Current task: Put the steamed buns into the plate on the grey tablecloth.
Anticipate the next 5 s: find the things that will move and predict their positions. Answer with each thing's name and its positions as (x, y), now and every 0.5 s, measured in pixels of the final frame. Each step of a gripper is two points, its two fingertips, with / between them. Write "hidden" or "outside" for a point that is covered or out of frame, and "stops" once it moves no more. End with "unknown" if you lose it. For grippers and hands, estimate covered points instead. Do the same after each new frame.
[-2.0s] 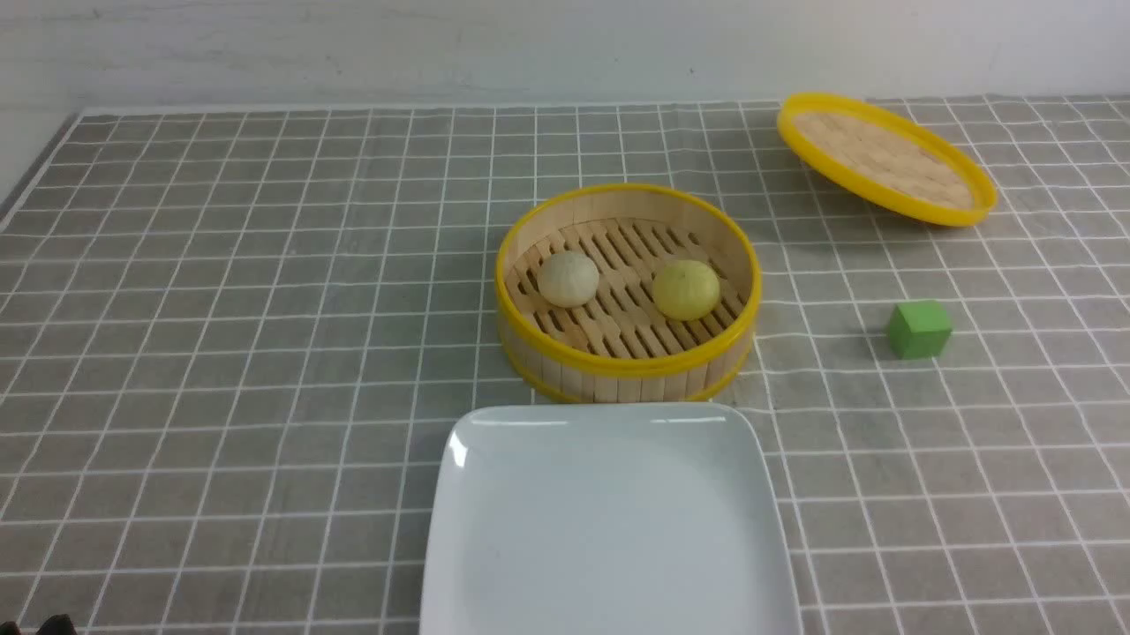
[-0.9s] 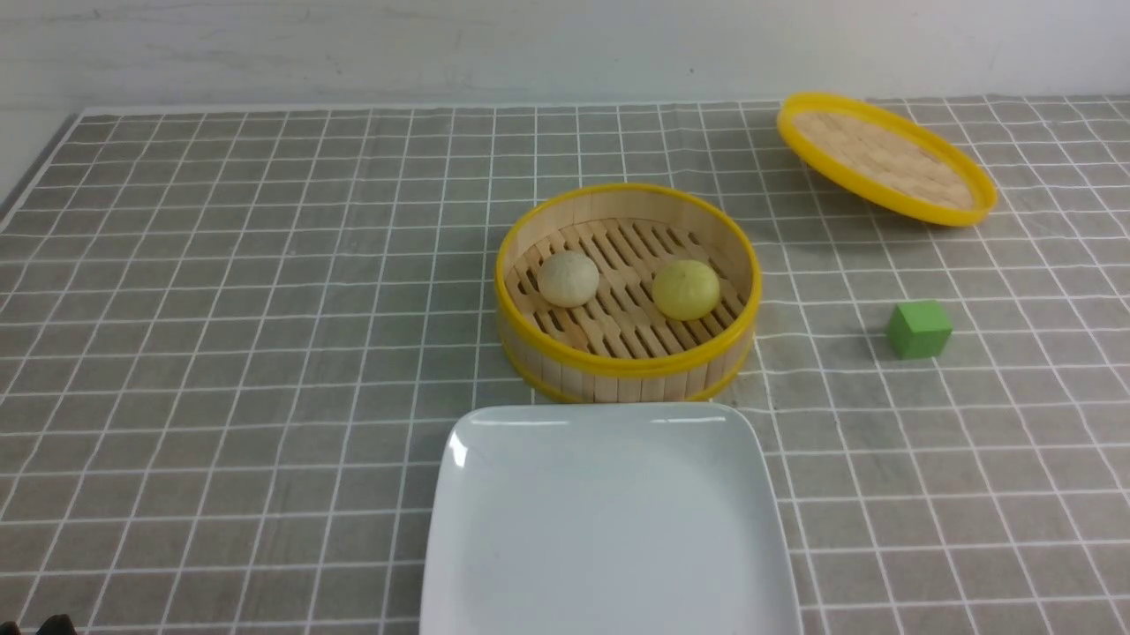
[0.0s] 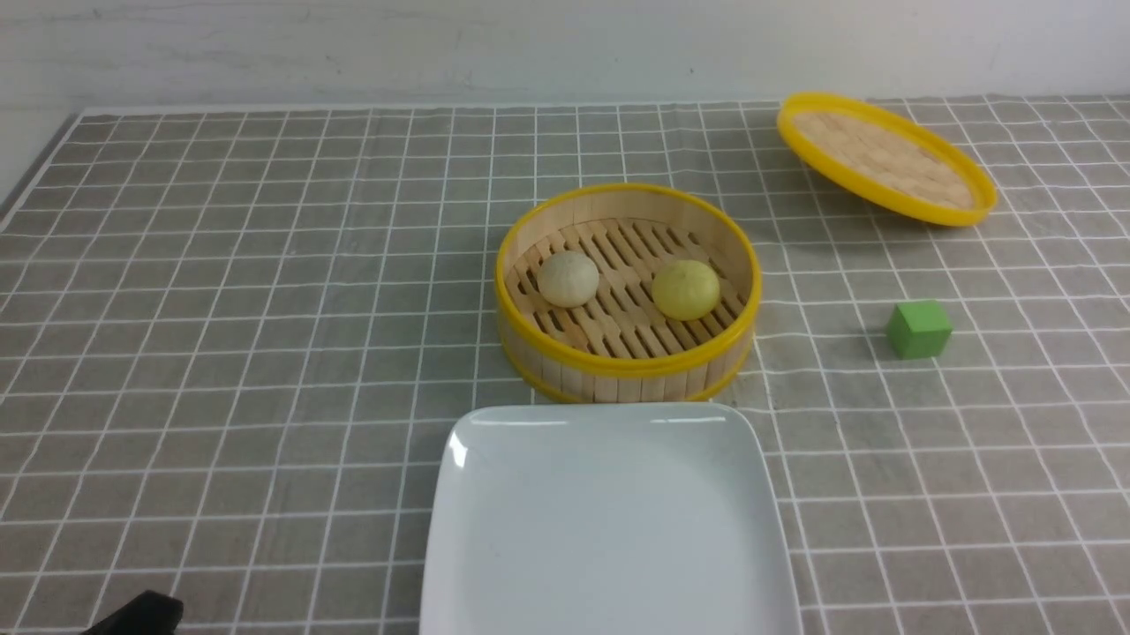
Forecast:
yellow steamed bun: (685, 289) (685, 289) (685, 289) (685, 289) (686, 289) (707, 275) (765, 288) (695, 538) stops
robot's left gripper: outside/(160, 609) (65, 559)/(66, 558) outside outside outside outside (103, 631)/(120, 623) (95, 624)/(127, 609) (195, 397)/(243, 377) (482, 264)/(525, 254) (540, 258)/(596, 261)
robot's right gripper: outside outside outside (855, 313)/(893, 312) (676, 274)/(710, 262) (708, 249)/(710, 248) (756, 322)/(760, 320) (675, 523)/(704, 506) (923, 372)/(923, 372) outside (1128, 570)/(1128, 569)

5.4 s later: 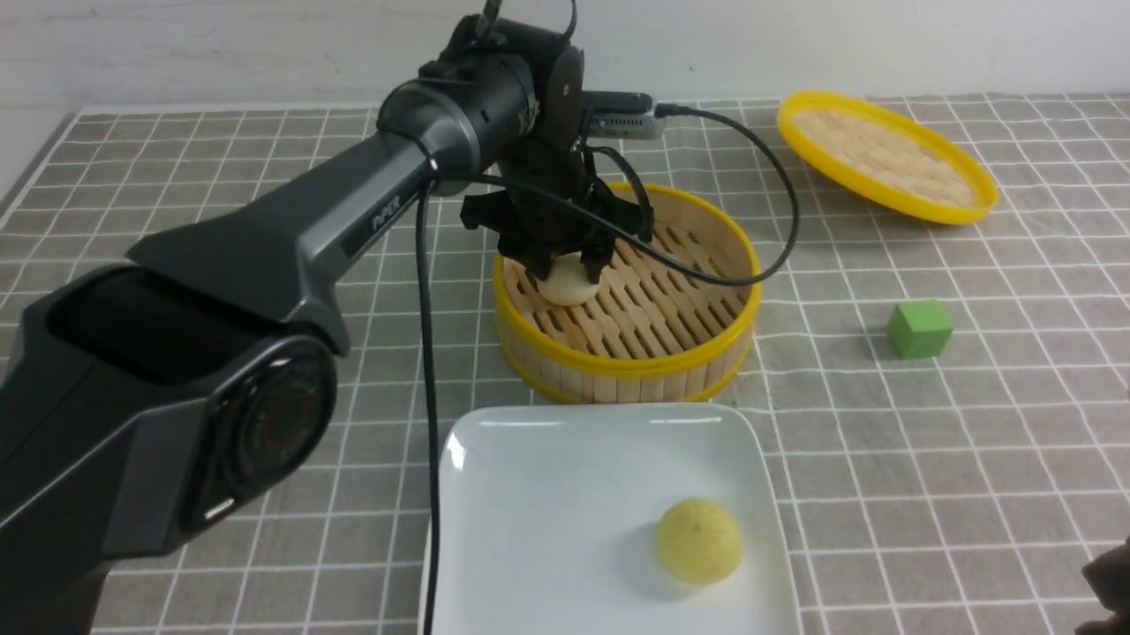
white steamed bun: (567, 279) (537, 154) (486, 453) (563, 550) (566, 566) stops
robot's left gripper: (551, 268)/(598, 272) (545, 172)/(548, 172) (484, 404)/(489, 404) (542, 535)/(588, 546) (549, 457)/(612, 473) (577, 391)/(577, 391) (557, 378)/(557, 378) (555, 377)/(557, 377) (521, 302)/(523, 303) (199, 210)/(203, 211) (98, 439)/(104, 440)
robot's right gripper: (1102, 578)/(1104, 577) (1094, 589)/(1097, 587) (1090, 578)/(1095, 575) (1127, 566)/outside outside outside outside outside outside outside outside

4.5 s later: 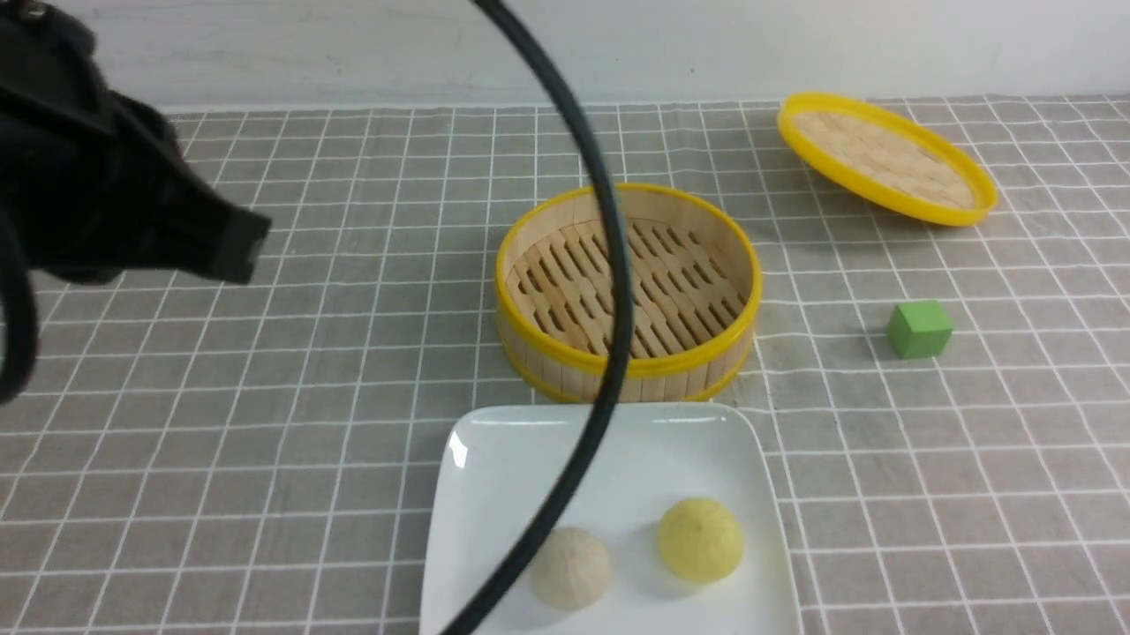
robot's left gripper: (199, 210)/(203, 211) (98, 439)/(104, 440) (75, 550)/(81, 550) (163, 515)/(169, 515) (180, 498)/(188, 497) (235, 588)/(244, 590) (46, 612)/(62, 610) outside outside outside outside

